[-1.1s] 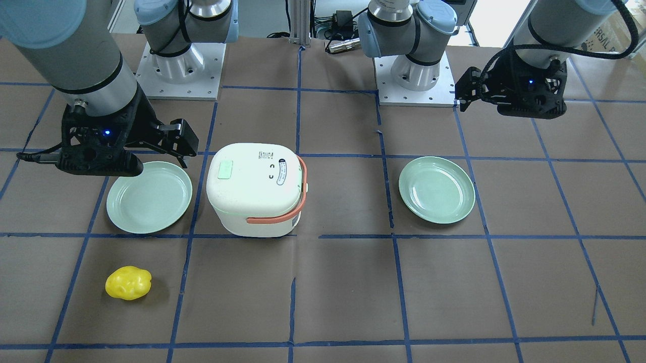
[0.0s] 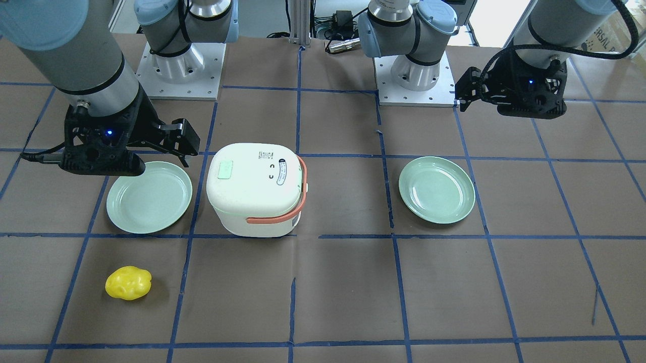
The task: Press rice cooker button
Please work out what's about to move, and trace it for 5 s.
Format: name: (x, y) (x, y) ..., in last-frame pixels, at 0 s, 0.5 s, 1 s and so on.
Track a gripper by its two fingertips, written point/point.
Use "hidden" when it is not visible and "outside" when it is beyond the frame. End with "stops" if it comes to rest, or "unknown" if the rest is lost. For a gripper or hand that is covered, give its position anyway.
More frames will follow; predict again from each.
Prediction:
white rice cooker lid: (254, 176) (254, 176) (254, 176) (254, 176) (254, 176) (254, 176) (254, 176) (254, 176) (256, 173) (263, 162) (279, 155)
robot's right gripper: (185, 163)/(131, 161) (186, 160)/(133, 158) (195, 155)/(147, 152) (215, 167)/(190, 164) (221, 178)/(217, 177) (226, 181)/(223, 180) (225, 179)/(222, 178) (225, 174)/(223, 174) (226, 174)/(224, 174) (215, 159)/(200, 157) (172, 153)/(120, 150)

